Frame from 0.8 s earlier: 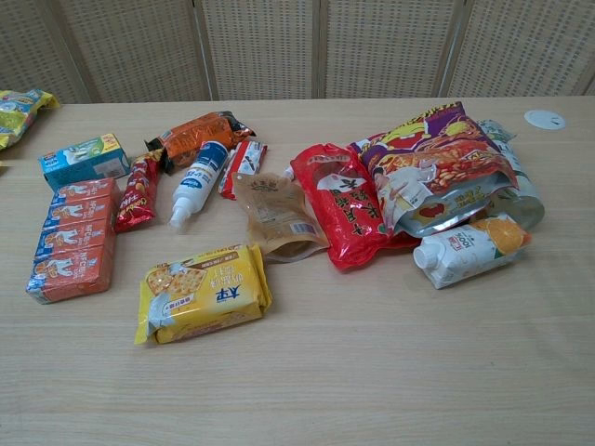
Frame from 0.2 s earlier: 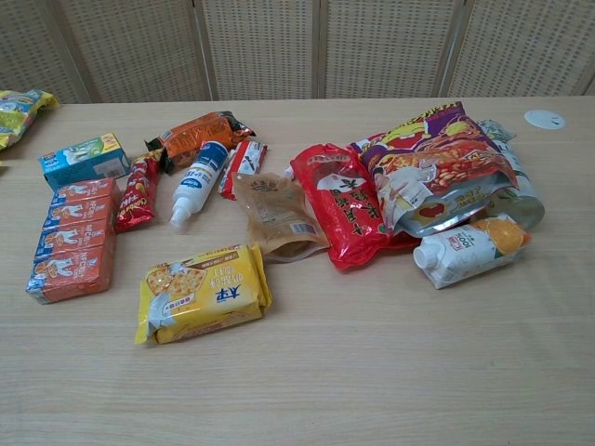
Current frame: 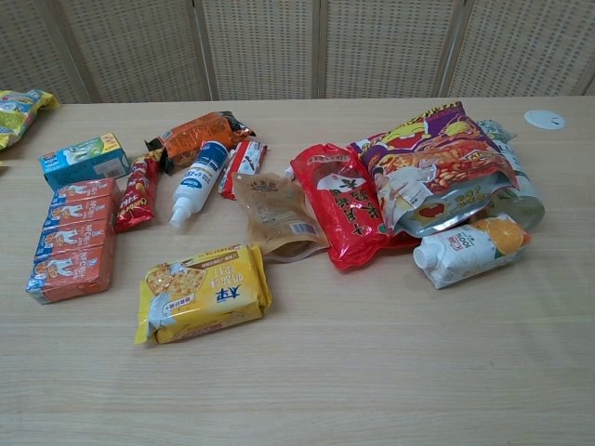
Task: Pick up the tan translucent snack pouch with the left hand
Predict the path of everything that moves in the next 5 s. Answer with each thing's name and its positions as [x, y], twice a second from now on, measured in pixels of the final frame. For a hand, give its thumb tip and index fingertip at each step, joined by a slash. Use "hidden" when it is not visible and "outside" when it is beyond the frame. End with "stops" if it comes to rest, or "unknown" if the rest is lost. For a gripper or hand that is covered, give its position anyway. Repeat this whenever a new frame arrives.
tan translucent snack pouch: [280, 216] [280, 216] [280, 216] [280, 216] [280, 216] [280, 216] [290, 215] [299, 204] [290, 165] [283, 113] [288, 30]
red rice bag: [346, 205] [346, 205] [346, 205] [346, 205] [346, 205] [346, 205] [350, 204] [357, 201] stops
white and blue pump bottle: [198, 183] [198, 183] [198, 183] [198, 183] [198, 183] [198, 183] [198, 183] [198, 183] [191, 182] [186, 181] [186, 181]
red and white snack bar: [243, 169] [243, 169] [243, 169] [243, 169] [243, 169] [243, 169] [243, 169] [243, 169] [234, 171] [228, 173] [228, 173]
five-fingered robot hand: outside [14, 151]/[86, 65] [106, 202]/[182, 120] [176, 236]/[250, 160] [216, 245]/[284, 175] [243, 246]/[309, 177] [259, 247]/[328, 183] [276, 230]/[323, 190] [279, 174]/[310, 151] [283, 104]/[301, 97] [294, 4]/[309, 2]

